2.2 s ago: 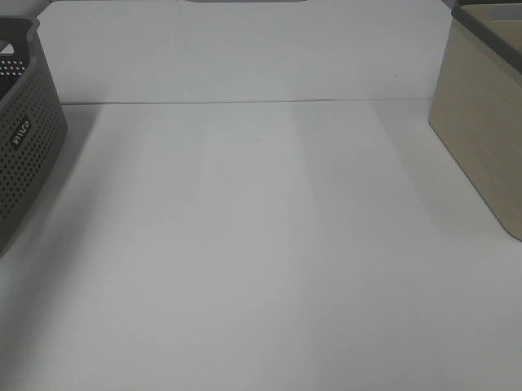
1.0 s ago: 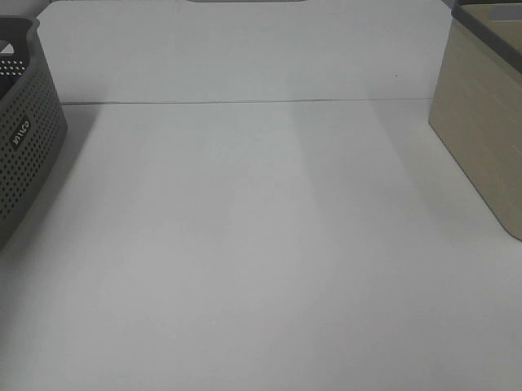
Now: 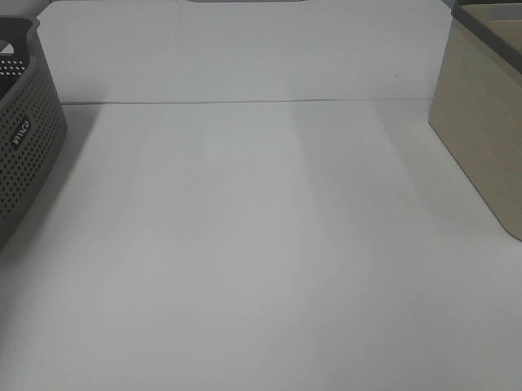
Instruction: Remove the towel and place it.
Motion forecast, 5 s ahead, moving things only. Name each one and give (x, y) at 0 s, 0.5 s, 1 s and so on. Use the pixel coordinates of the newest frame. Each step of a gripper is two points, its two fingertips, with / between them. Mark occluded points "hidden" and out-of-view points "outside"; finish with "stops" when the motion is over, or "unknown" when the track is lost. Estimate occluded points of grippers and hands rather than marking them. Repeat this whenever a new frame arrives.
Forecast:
dark grey towel: (4, 85) (4, 85) (4, 85) (26, 87) (48, 89) (77, 93) (131, 100) (163, 100) (175, 98) (180, 93) (186, 74)
right gripper: outside outside outside outside outside (489, 185)/(505, 151) (378, 149)/(404, 120) (281, 161)/(306, 138) (234, 170)/(258, 156) (251, 147)/(255, 142) (277, 96)/(279, 91)

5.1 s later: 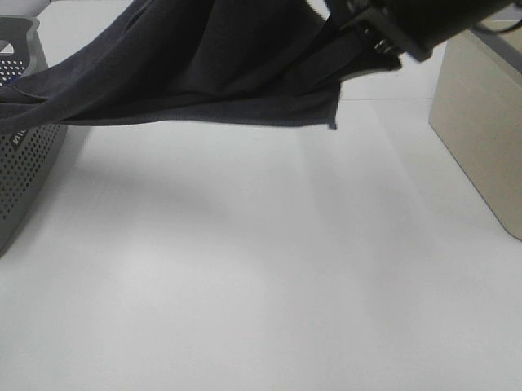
dark grey towel: (188, 68) (188, 94) (339, 98) (241, 72) (244, 70) (246, 71) (234, 62) (245, 59) (245, 58) (236, 59) (233, 59)

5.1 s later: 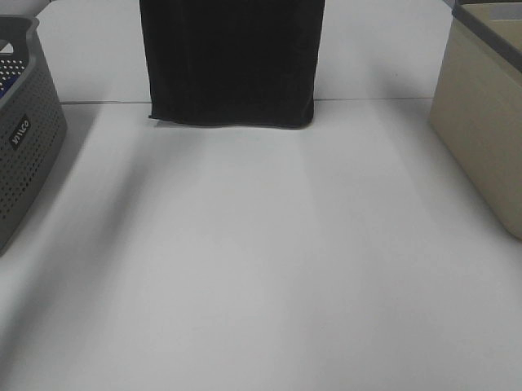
dark grey towel: (232, 59) (231, 59) (229, 60) (248, 60) (247, 62) (249, 71) (245, 81) (245, 104) (253, 152) (257, 184) (257, 185)
right gripper: outside outside outside outside outside outside outside outside (484, 95)/(487, 91) (491, 134)/(494, 130) (490, 139)/(493, 136)

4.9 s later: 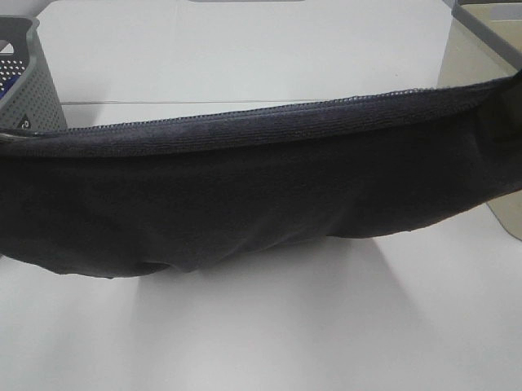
dark grey towel: (257, 184) (257, 191) (260, 178) (262, 218) (253, 294) (242, 300) (242, 294) stops
right gripper: (491, 134)/(494, 131) (484, 166)/(488, 163) outside outside outside outside outside outside outside outside (376, 221)/(427, 236)

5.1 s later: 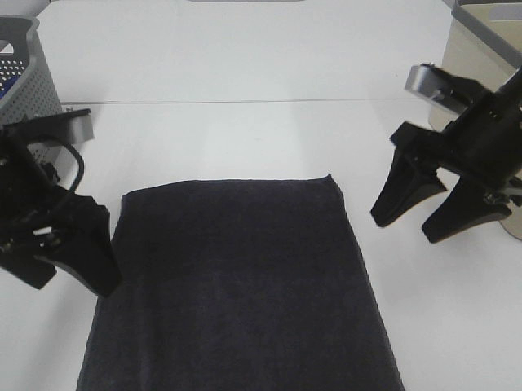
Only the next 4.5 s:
dark grey towel: (238, 293) (238, 293) (238, 293) (238, 293) (238, 293) (238, 293) (238, 293) (238, 293) (244, 282) (252, 262)
left gripper: (47, 282)/(113, 289) (53, 212)/(113, 209) (88, 194)/(141, 188) (108, 196)/(156, 187) (112, 199)/(159, 189) (124, 201)/(173, 185) (132, 200)/(166, 190) (150, 198)/(158, 193) (153, 164)/(158, 160) (159, 115)/(164, 111)
right gripper: (376, 221)/(427, 236) (368, 158)/(417, 183) (352, 149)/(398, 172) (340, 161)/(385, 179) (331, 174)/(376, 189) (302, 179)/(347, 189) (303, 186)/(337, 187) (316, 186)/(324, 187) (322, 155)/(326, 156) (328, 107)/(332, 109)

